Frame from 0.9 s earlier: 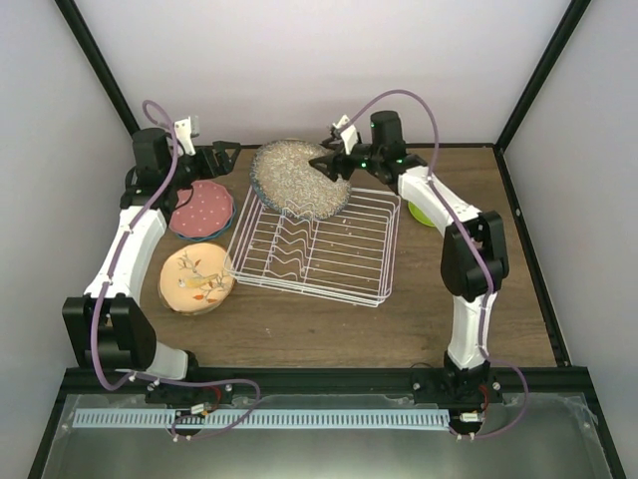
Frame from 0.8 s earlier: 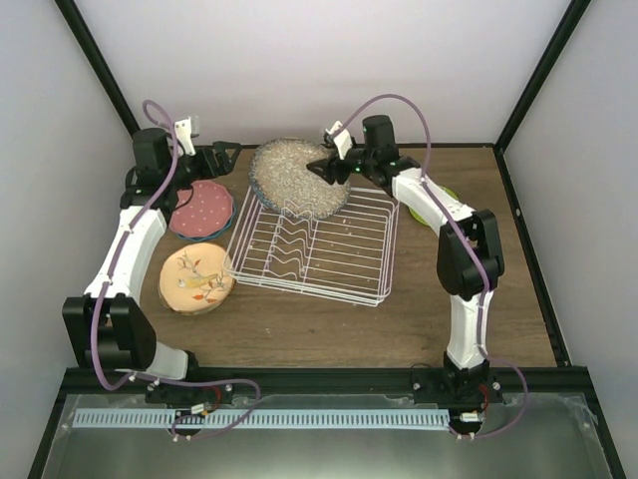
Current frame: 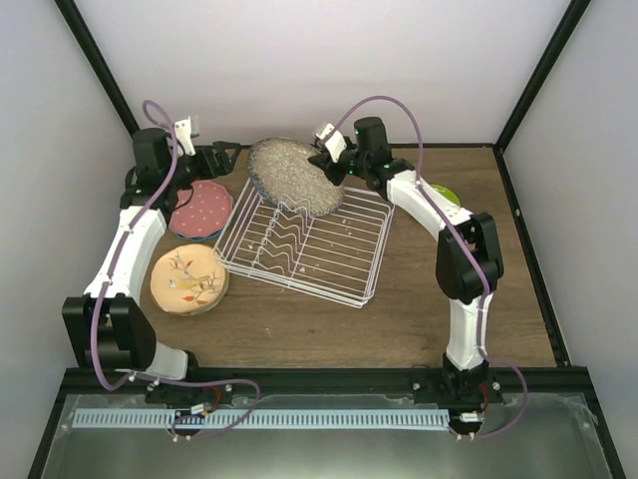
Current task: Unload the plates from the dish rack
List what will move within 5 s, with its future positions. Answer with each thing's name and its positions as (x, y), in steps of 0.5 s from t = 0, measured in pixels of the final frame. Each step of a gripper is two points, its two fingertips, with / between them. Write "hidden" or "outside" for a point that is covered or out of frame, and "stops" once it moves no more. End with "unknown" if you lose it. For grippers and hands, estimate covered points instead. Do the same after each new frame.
large speckled plate: (296, 178) (302, 176) (312, 154) (397, 119) (443, 202) (436, 251) (432, 268) (429, 278) stops
robot's left gripper: (212, 151)/(240, 146) (214, 152)/(241, 147) (215, 153)/(242, 147) (217, 148)/(243, 144) (223, 148)/(248, 144) (227, 147)/(251, 143) stops
robot's right gripper: (310, 158)/(312, 156) (314, 155)/(315, 152) (327, 134)/(329, 131) (421, 104)/(425, 104) (475, 204)/(478, 206) (472, 249)/(475, 252) (463, 274)/(465, 278) (457, 289)/(460, 300) (451, 298)/(455, 311) (452, 298)/(456, 310) (459, 300)/(462, 314)

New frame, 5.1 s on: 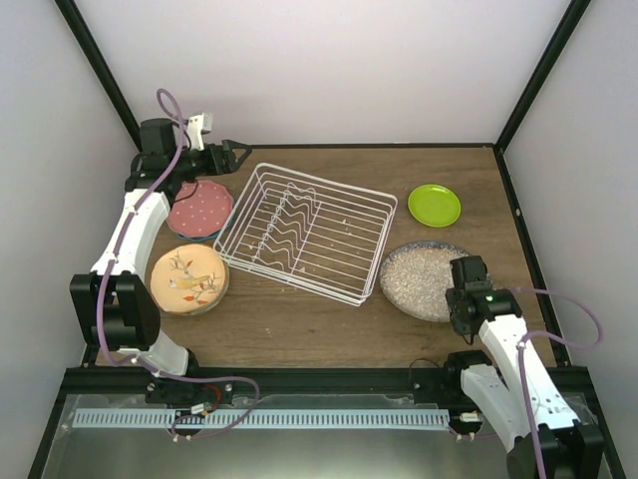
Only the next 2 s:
robot's left gripper: (226, 152)/(250, 149) (226, 152)/(250, 149) (226, 153)/(250, 150) (224, 156)/(249, 154) (201, 159)/(234, 156)
robot's right gripper: (459, 302)/(463, 318) (456, 308)/(462, 327) (453, 308)/(460, 331) (450, 264)/(468, 300) (428, 215)/(457, 240)

